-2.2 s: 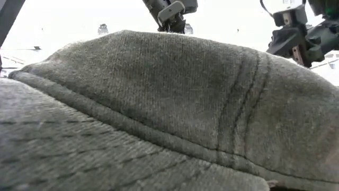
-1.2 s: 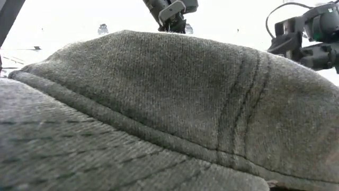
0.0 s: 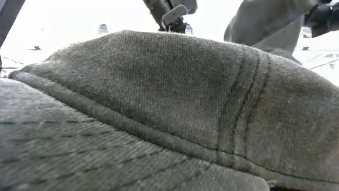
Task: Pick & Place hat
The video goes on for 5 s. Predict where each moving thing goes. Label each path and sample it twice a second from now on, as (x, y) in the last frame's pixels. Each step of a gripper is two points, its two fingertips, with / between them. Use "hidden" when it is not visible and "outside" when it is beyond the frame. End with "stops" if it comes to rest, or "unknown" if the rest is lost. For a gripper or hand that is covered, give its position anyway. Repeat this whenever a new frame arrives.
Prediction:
gray baseball cap: (266, 28) (241, 13) (227, 27) (208, 35) hidden hidden hidden hidden hidden hidden hidden
robot's left gripper: (189, 53)/(190, 53) (168, 69)/(173, 66) (156, 70)/(163, 68) (167, 45)/(172, 40) (172, 38)/(177, 33) (173, 36)/(178, 31) (171, 39)/(175, 34) (171, 39)/(175, 34) (171, 39)/(175, 34) (171, 39)/(176, 33) (165, 44)/(171, 38)
robot's right gripper: outside outside (208, 16)/(208, 16) (186, 33)/(186, 33) (175, 53)/(175, 53) (179, 90)/(179, 90) (179, 75)/(179, 77) (183, 60)/(184, 63) (194, 60)/(197, 60) (201, 68)/(201, 69) (200, 67)/(200, 67)

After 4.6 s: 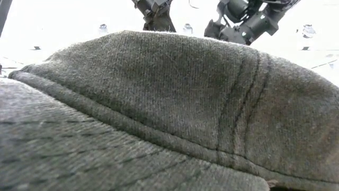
robot's left gripper: (171, 39)/(176, 33) (165, 44)/(171, 38) (167, 46)/(173, 42) (166, 47)/(173, 43) (166, 47)/(173, 43) (166, 47)/(173, 43) (166, 47)/(173, 43) (166, 47)/(173, 43) (165, 47)/(172, 43) (165, 49)/(172, 45) (167, 50)/(174, 46)
robot's right gripper: (201, 75)/(201, 75) (199, 51)/(199, 51) (198, 46)/(198, 46) (182, 17)/(182, 17) (197, 48)/(197, 48) (183, 16)/(183, 16) (185, 45)/(185, 45) (172, 37)/(172, 37) (185, 53)/(185, 53) (194, 95)/(194, 95) (190, 91)/(189, 93)

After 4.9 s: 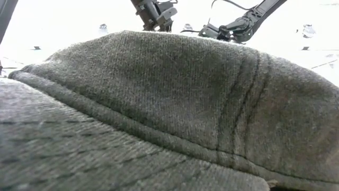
robot's left gripper: (167, 50)/(174, 47) (162, 53)/(169, 50) (167, 74)/(168, 74) (167, 91)/(167, 91) (160, 106)/(160, 106) (158, 68)/(158, 68) (161, 110)/(161, 110) (165, 88)/(165, 88) (177, 11)/(177, 10) (174, 20)/(177, 14) (140, 68)/(146, 69)
robot's right gripper: (191, 92)/(190, 94) (191, 59)/(190, 67) outside/(208, 21) outside/(223, 15) outside/(223, 13) outside/(223, 14) outside/(223, 14) outside/(223, 15) outside/(226, 14) outside/(231, 16) outside/(235, 13)

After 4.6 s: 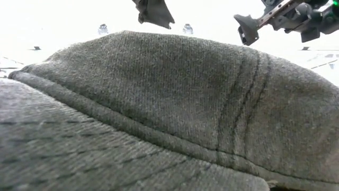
robot's left gripper: (172, 27)/(175, 21) (138, 82)/(144, 81) (147, 105)/(148, 104) (169, 93)/(169, 93) (175, 88)/(175, 87) (156, 95)/(156, 95) (168, 109)/(168, 109) (180, 103)/(180, 103) (181, 83)/(182, 82) (169, 30)/(170, 29) (173, 25)/(174, 24)
robot's right gripper: outside/(234, 14) outside/(235, 14) outside/(235, 14) outside/(234, 14) outside/(234, 14) outside/(233, 17) outside/(231, 19) outside/(231, 19) (244, 2)/(227, 31) (308, 46)/(304, 86) (294, 85)/(304, 120)

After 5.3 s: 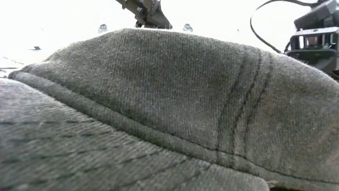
gray baseball cap: hidden hidden hidden hidden hidden (281, 48) (257, 19) (227, 18) (215, 33) hidden hidden
robot's left gripper: (170, 29)/(172, 27) (166, 34)/(172, 29) (165, 36)/(170, 31) (165, 36)/(170, 31) (165, 37)/(170, 32) (165, 37)/(170, 32) (165, 37)/(170, 32) (165, 39)/(170, 34) (168, 48)/(174, 44) stops
robot's right gripper: (287, 92)/(294, 128) (277, 26)/(268, 80) (271, 80)/(275, 121) (268, 88)/(274, 132) outside/(243, 54) outside/(251, 20) outside outside (192, 30)/(192, 30) (188, 55)/(188, 55) (187, 71)/(187, 71)

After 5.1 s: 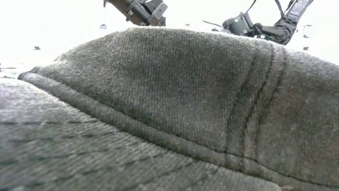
robot's right gripper: (187, 70)/(187, 72) (191, 47)/(188, 60) (201, 27)/(197, 43) (200, 44)/(197, 61) (214, 65)/(216, 81) (211, 62)/(215, 78) (201, 55)/(201, 62) (192, 21)/(192, 21) (183, 42)/(183, 42) (179, 71)/(179, 71) (184, 67)/(181, 80)

